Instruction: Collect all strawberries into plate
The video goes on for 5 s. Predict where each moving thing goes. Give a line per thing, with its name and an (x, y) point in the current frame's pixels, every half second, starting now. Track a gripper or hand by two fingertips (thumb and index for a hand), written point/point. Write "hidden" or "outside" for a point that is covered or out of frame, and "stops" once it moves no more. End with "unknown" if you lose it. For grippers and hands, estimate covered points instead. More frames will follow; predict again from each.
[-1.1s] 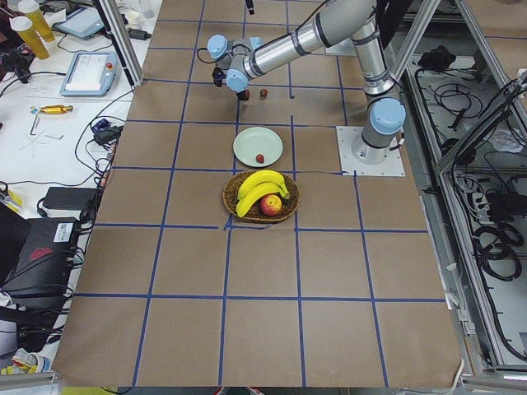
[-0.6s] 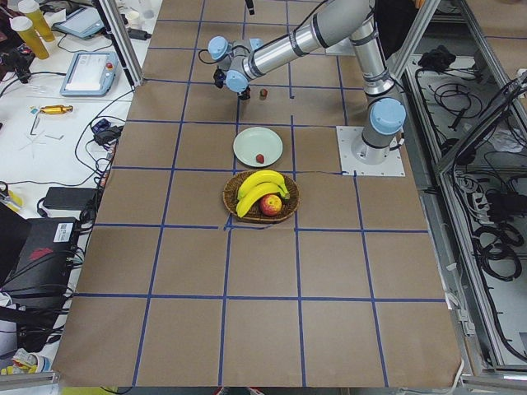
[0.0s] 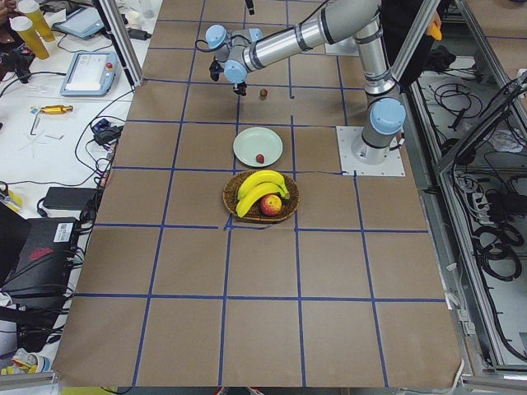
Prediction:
red strawberry: (242, 92) (247, 113) (252, 134) (255, 151) stops
red strawberry: (263, 93) hidden hidden hidden hidden (263, 93) (263, 93) (263, 93) (263, 93) (260, 105) (257, 118)
yellow-orange tool: (434, 28) (450, 49) (467, 70) (478, 89) (472, 99) (463, 101) (446, 84) (449, 87) (454, 91) hidden hidden
human hand: outside outside outside (474, 90)/(484, 86) (467, 99)/(478, 96) (457, 99)/(468, 99) (440, 83)/(451, 83) (443, 86)/(454, 83) (447, 90)/(458, 85) (432, 89)/(436, 86) (417, 87)/(414, 88)
robot's left gripper: (245, 95)/(245, 88) (241, 113)/(243, 107) (251, 143)/(254, 137) (253, 149)/(260, 135) (249, 122)/(252, 107) (261, 98)/(260, 82) (268, 94)/(264, 78) (268, 98)/(265, 84) (267, 95)/(266, 89) (260, 97)/(260, 92) (258, 114)/(259, 108)

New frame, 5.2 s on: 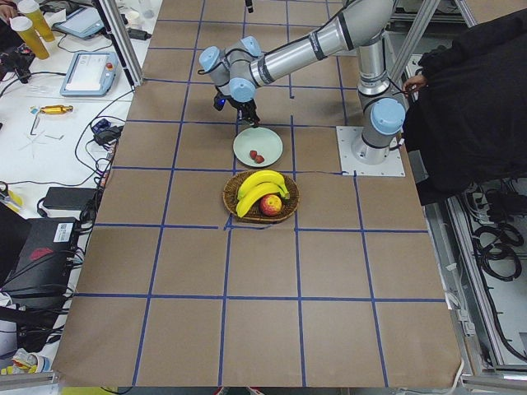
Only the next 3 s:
red strawberry: (255, 124) (258, 134) (260, 144) stops
human hand: (409, 86)/(403, 89) outside outside (482, 128)/(475, 135) outside outside outside
robot's left gripper: (257, 127)/(259, 122) (262, 144)/(264, 137) (247, 136)/(252, 120) (233, 105)/(234, 90) (235, 79)/(236, 64) (243, 71)/(243, 55) (253, 69)/(254, 55)
robot's right gripper: (252, 14)/(249, 2) (252, 14)/(249, 2) (251, 13)/(249, 2) (249, 10)/outside outside stops

